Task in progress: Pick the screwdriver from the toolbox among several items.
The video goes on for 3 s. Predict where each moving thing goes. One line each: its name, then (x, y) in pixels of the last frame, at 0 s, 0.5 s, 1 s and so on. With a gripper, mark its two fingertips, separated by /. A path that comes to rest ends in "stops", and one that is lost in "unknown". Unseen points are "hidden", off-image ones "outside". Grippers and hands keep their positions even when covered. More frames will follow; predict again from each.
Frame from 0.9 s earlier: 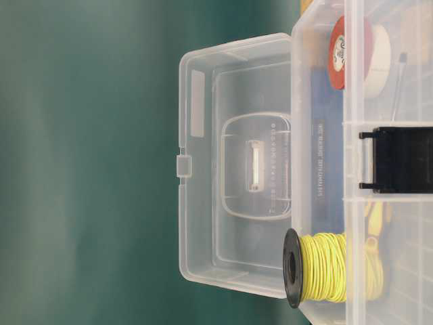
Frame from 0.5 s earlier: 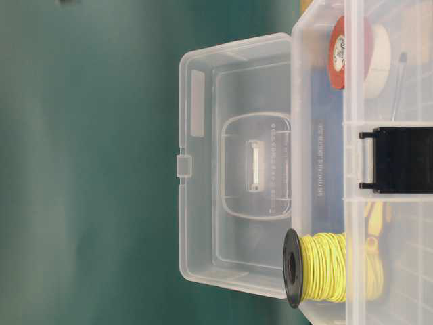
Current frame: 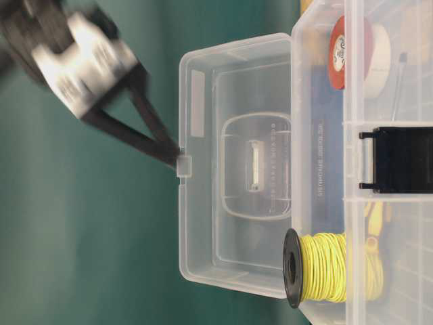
yellow and black screwdriver: (386, 155) (386, 155) (386, 151) (358, 147) (395, 161) hidden hidden
black and white robot gripper: (181, 170)/(185, 163) (337, 206)/(340, 199) (373, 201)/(374, 189) (364, 200)/(365, 186) (409, 228)/(411, 211) outside (432, 274)/(432, 264)

